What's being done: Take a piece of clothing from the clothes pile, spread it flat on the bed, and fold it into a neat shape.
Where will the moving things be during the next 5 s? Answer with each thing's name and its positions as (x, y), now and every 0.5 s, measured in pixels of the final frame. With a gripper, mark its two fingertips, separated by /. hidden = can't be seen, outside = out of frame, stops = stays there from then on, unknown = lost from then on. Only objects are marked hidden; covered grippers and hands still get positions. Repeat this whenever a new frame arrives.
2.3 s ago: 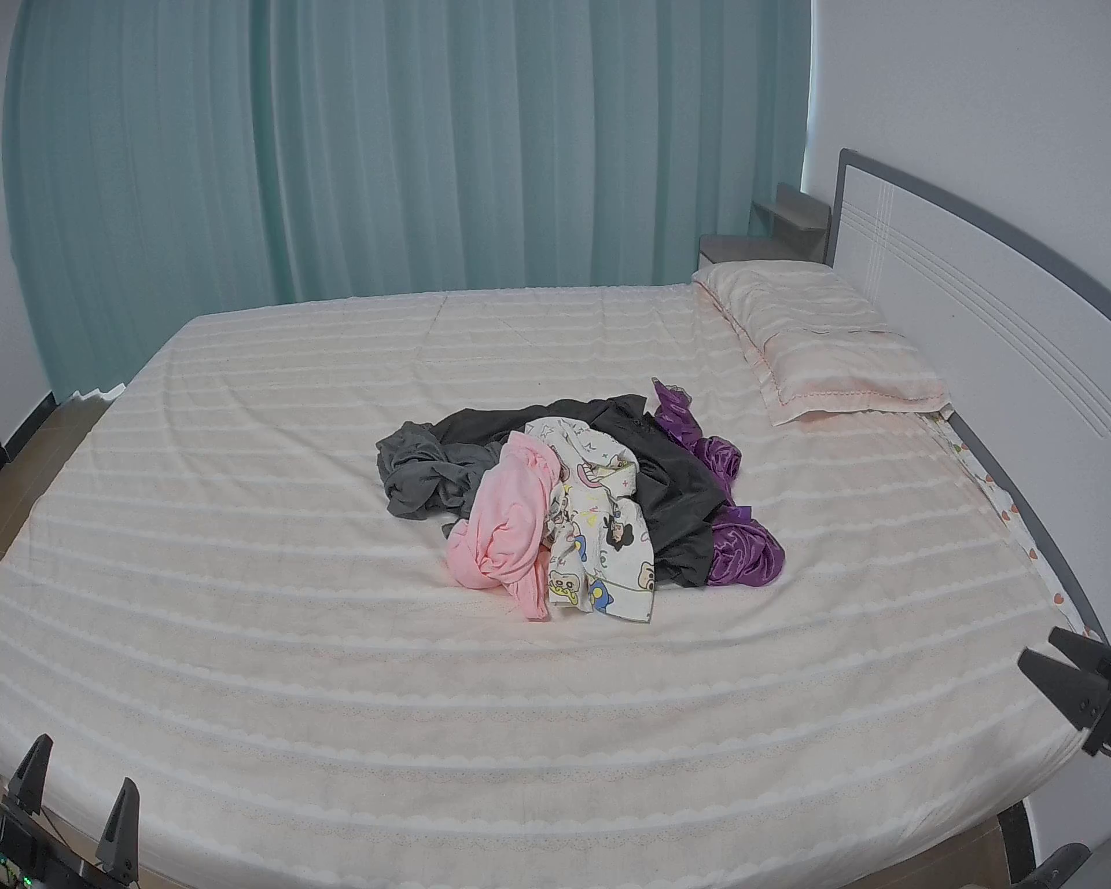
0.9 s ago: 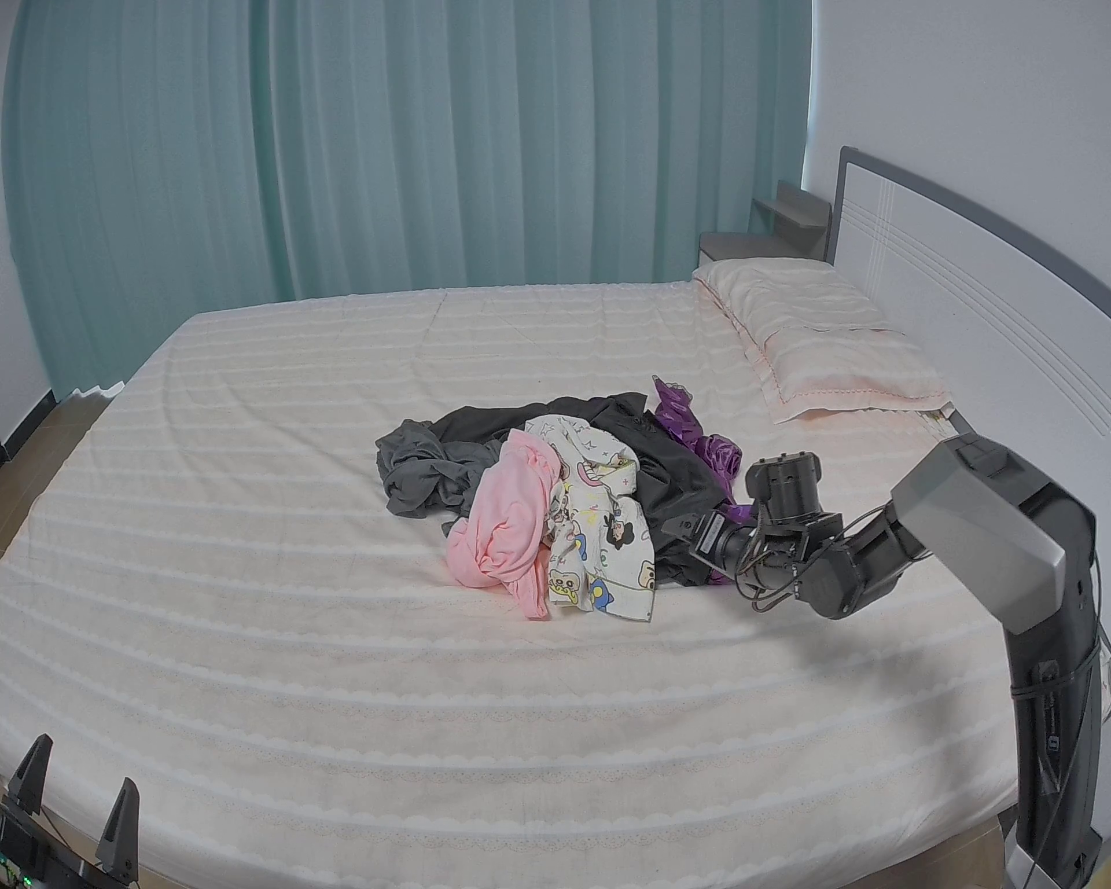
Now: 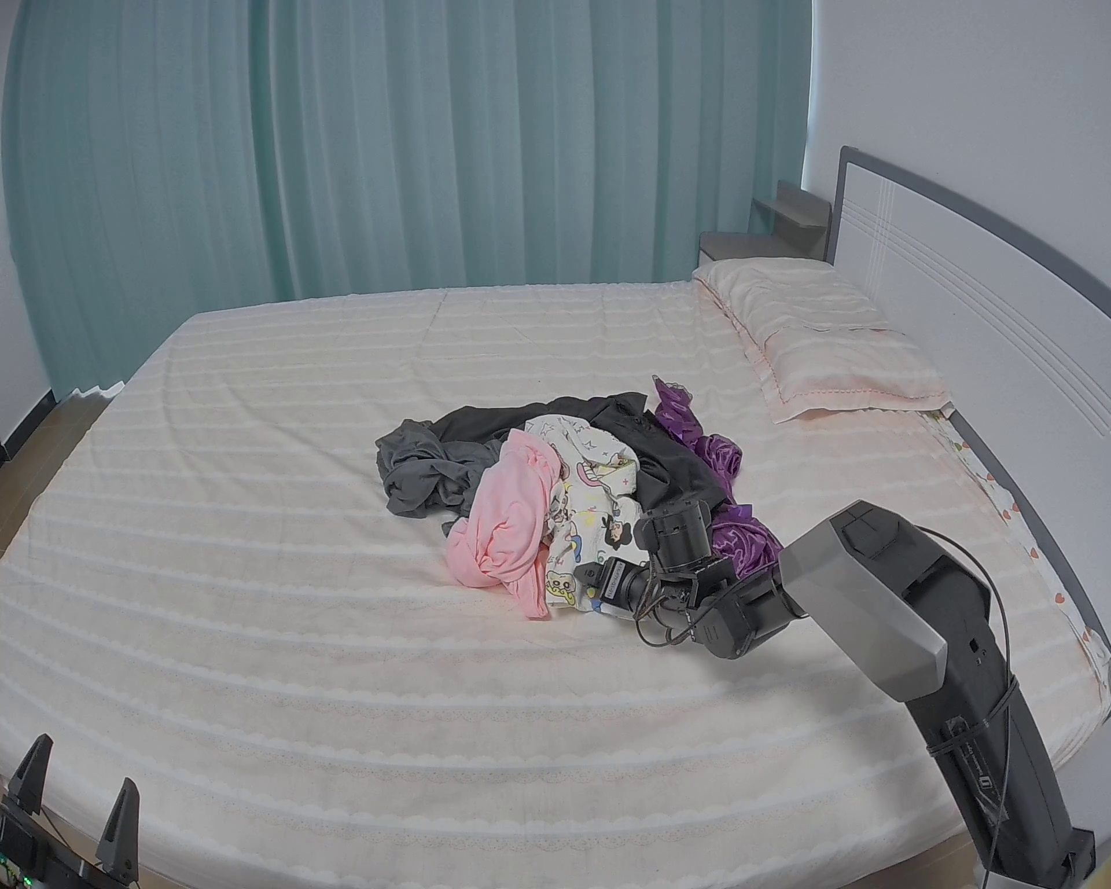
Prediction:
white cartoon-print pajama shirt: (590, 514) (592, 518) (599, 528) (625, 564) (651, 601) (667, 618) (684, 599) (691, 597) (697, 595) stops
robot's left gripper: (52, 740)/(131, 782) (52, 740)/(131, 782) (52, 740)/(131, 782) (52, 740)/(131, 782) (53, 739)/(134, 785) (45, 667)/(126, 756) (221, 642)/(296, 733) (371, 634)/(446, 699) (436, 615)/(515, 657) (485, 598)/(557, 632) (521, 595)/(590, 621)
robot's right gripper: (583, 569)/(645, 593) (617, 586)/(620, 587) (636, 610)/(639, 612) (676, 628)/(679, 629) (766, 691)/(768, 691) (792, 691)/(795, 691) (827, 588)/(828, 589) (848, 542)/(849, 544) (851, 519)/(852, 521) (847, 498)/(848, 501) (841, 486)/(842, 488)

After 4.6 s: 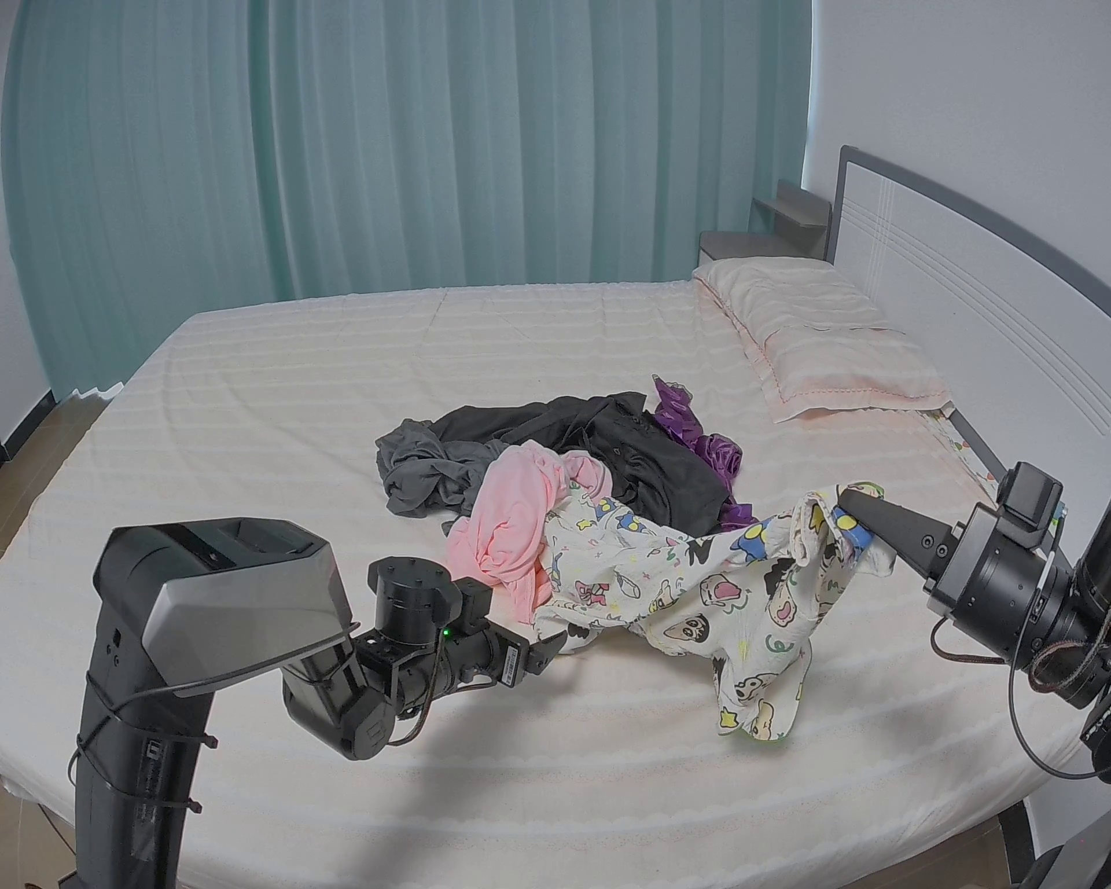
white cartoon-print pajama shirt: (700, 592) (703, 589) (703, 588) (702, 589) (694, 589) (659, 528) (582, 464) (593, 550) (608, 620) (614, 632) (615, 641)
robot's left gripper: (491, 601)/(561, 634) (527, 598)/(596, 624) (540, 612)/(595, 632) (546, 644)/(549, 645) (475, 579)/(479, 579) (370, 501)/(374, 501) (278, 348)/(283, 346) (353, 485)/(358, 483) (388, 522)/(392, 520) (454, 561)/(458, 559) (477, 586)/(482, 584)
robot's right gripper: (847, 495)/(848, 497) (838, 482)/(840, 484) (836, 474)/(837, 476) (844, 478)/(845, 481) (859, 472)/(860, 475) (861, 360)/(863, 364) (861, 260)/(863, 264) (799, 401)/(800, 404) (780, 468)/(781, 471) (730, 509)/(731, 512) (709, 557)/(711, 560)

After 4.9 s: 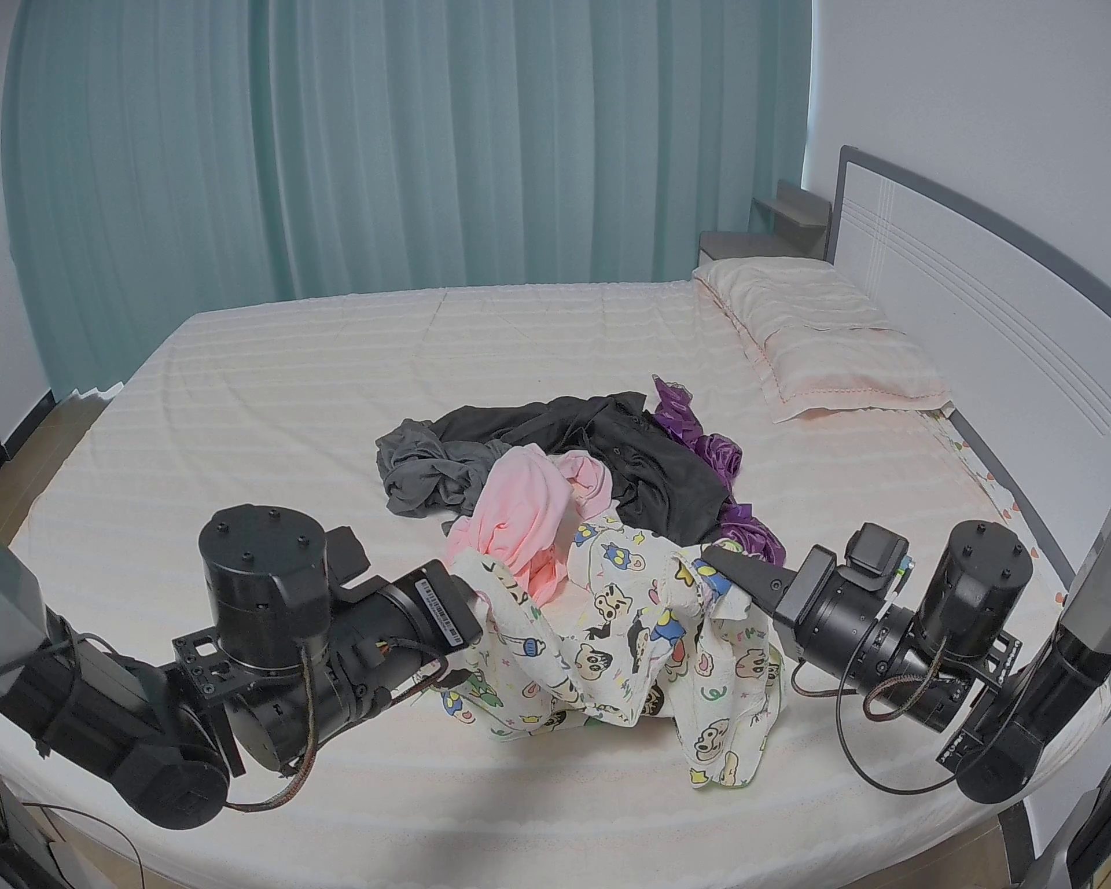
white cartoon-print pajama shirt: (616, 646) (609, 623) (595, 599) (591, 590) (617, 594) (643, 601) (658, 609) (671, 618) (679, 627) (679, 634) (679, 641)
robot's right gripper: (709, 555)/(711, 558) (710, 556)/(712, 559) (711, 553)/(713, 556) (712, 552)/(713, 555) (715, 547)/(717, 550) (719, 545)/(720, 547) stops

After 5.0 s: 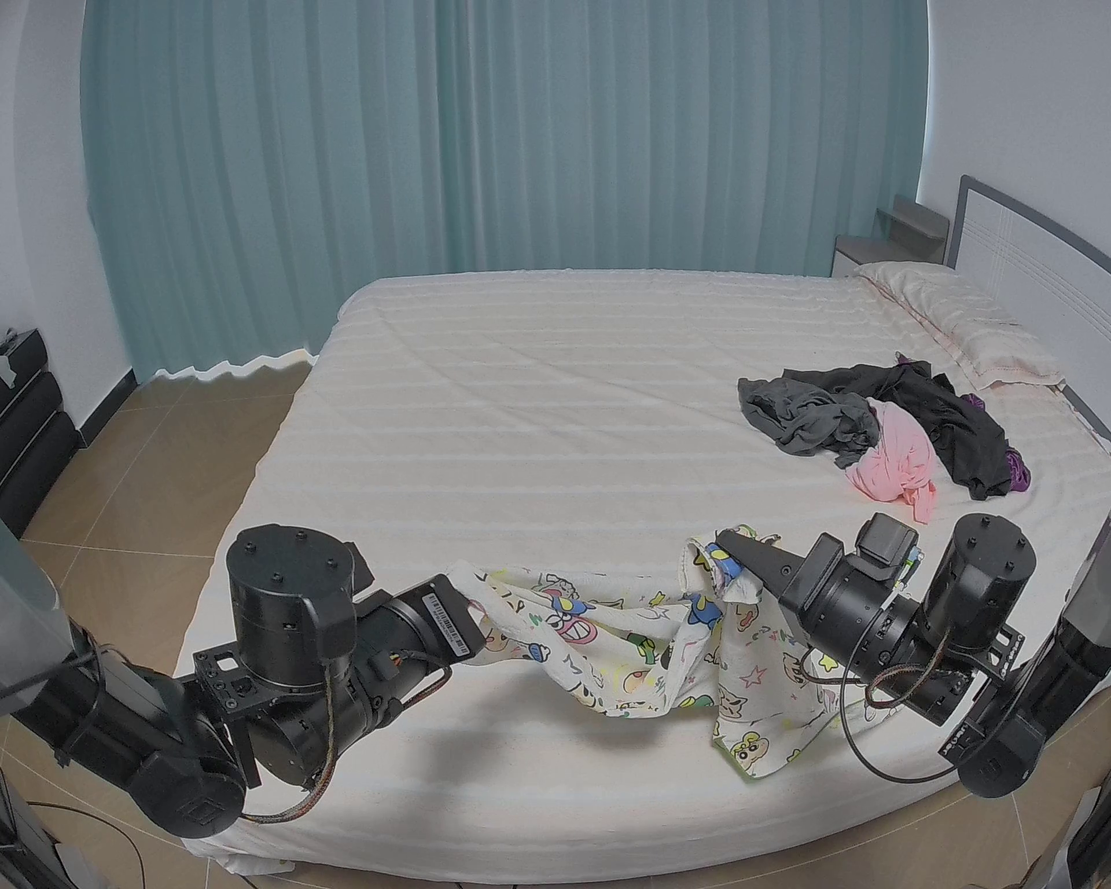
white cartoon-print pajama shirt: (679, 641) (679, 644) (680, 634) (673, 579) (665, 525) (668, 532) (667, 553) (674, 583) (684, 607) (677, 616) (639, 618)
robot's left gripper: (462, 588)/(466, 586) (459, 583)/(464, 581) (449, 574)/(454, 572) (377, 505)/(382, 502) (295, 335)/(300, 332) (322, 354)/(327, 351) (410, 420)/(414, 418) (435, 453)/(439, 451) (449, 481)/(453, 479) stops
robot's right gripper: (724, 538)/(726, 541) (727, 533)/(729, 535) (758, 503)/(759, 506) (891, 398)/(891, 401) (1106, 200)/(1103, 204) (1034, 199)/(1033, 204) (898, 286)/(899, 289) (867, 327)/(869, 330) (860, 352)/(862, 355) (860, 361)/(862, 364) (859, 371)/(861, 373)

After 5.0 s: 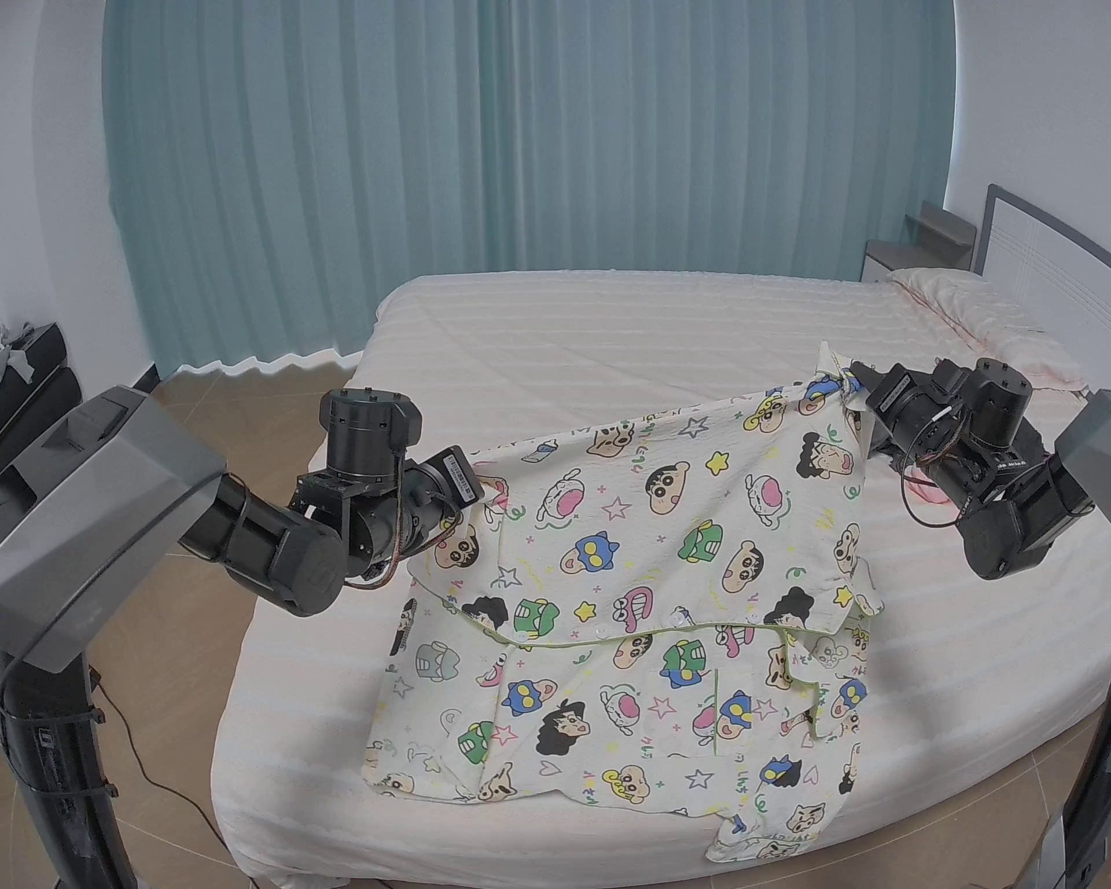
white cartoon-print pajama shirt: (639, 618) (625, 622) (612, 626) (603, 635) (601, 652) (601, 665) stops
robot's left gripper: (450, 481)/(454, 479) (423, 472)/(426, 470) (406, 479)/(409, 477) (408, 486)/(411, 485) (413, 518)/(417, 516) (376, 530)/(435, 498) (356, 538)/(409, 498) (356, 606)/(410, 556) (381, 651)/(429, 592) (389, 664)/(437, 607) (390, 668)/(439, 612)
robot's right gripper: (859, 371)/(861, 373) (833, 391)/(835, 393) (802, 404)/(804, 406) (794, 417)/(796, 419) (772, 453)/(774, 455) (747, 445)/(785, 489) (785, 474)/(820, 521) (807, 537)/(842, 581) (770, 589)/(811, 634) (731, 562)/(774, 606) (735, 526)/(777, 572)

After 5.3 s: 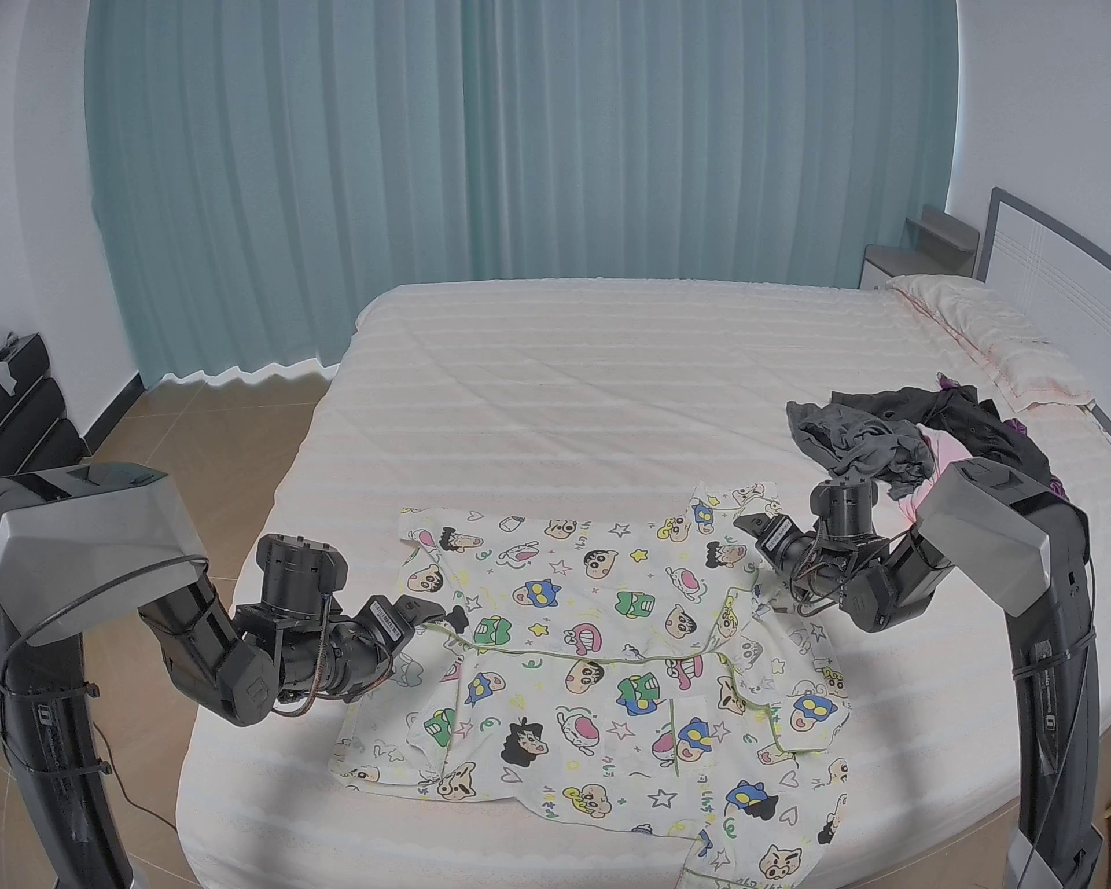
robot's right gripper: (743, 520)/(782, 566) (790, 540)/(829, 584) (795, 602)/(831, 625) (793, 619)/(818, 635) (822, 626)/(824, 627) (864, 617)/(865, 618) (881, 607)/(883, 609) (858, 630)/(885, 644) (833, 656)/(863, 668) (870, 663)/(872, 664) (889, 654)/(892, 655)

